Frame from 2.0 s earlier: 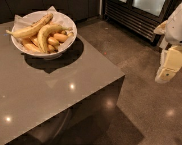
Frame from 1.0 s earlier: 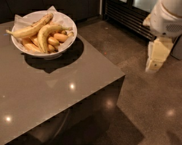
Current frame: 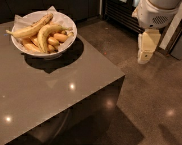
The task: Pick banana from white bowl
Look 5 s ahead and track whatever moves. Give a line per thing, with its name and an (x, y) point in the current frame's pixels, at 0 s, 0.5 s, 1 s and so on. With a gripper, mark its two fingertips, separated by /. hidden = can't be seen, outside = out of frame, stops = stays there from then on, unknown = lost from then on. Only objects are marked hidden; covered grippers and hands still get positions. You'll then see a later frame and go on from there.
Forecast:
robot gripper: (142, 62)/(133, 16) (132, 51)/(119, 6) (128, 46)/(114, 2) (123, 42)/(110, 1) (111, 34)/(98, 0) (111, 32)/(98, 0) (102, 31)/(89, 0) (90, 30)/(75, 0) (83, 29)/(69, 0) (76, 31)/(62, 1) (66, 33)/(54, 4)

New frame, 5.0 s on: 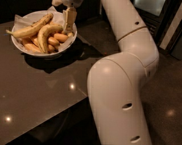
curved yellow banana: (48, 34) (48, 34) (48, 34) (48, 34) (48, 34) (48, 34) (48, 33) (48, 33) (48, 34) (50, 32) (51, 32)
robot gripper: (66, 33)/(54, 4) (59, 30)/(50, 12) (54, 28)/(50, 16) (54, 30)/(50, 18) (54, 31)/(50, 20) (55, 32)/(51, 22) (55, 33)/(52, 24) (55, 33)/(52, 24) (55, 33)/(52, 24) (57, 30)/(54, 22) (59, 31)/(56, 23)

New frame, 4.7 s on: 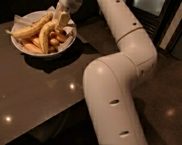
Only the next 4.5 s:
curved yellow banana: (50, 31) (52, 33) (51, 32) (51, 30) (53, 29) (53, 30) (53, 31) (55, 32) (57, 33) (59, 33)
robot gripper: (58, 29)/(54, 21) (60, 32)/(57, 23) (59, 31)/(56, 22) (58, 28)/(55, 19) (60, 28)/(57, 17) (59, 28)/(57, 17) (60, 29)/(58, 18) (61, 31)/(60, 19) (62, 31)/(61, 19) (63, 30)/(64, 18)

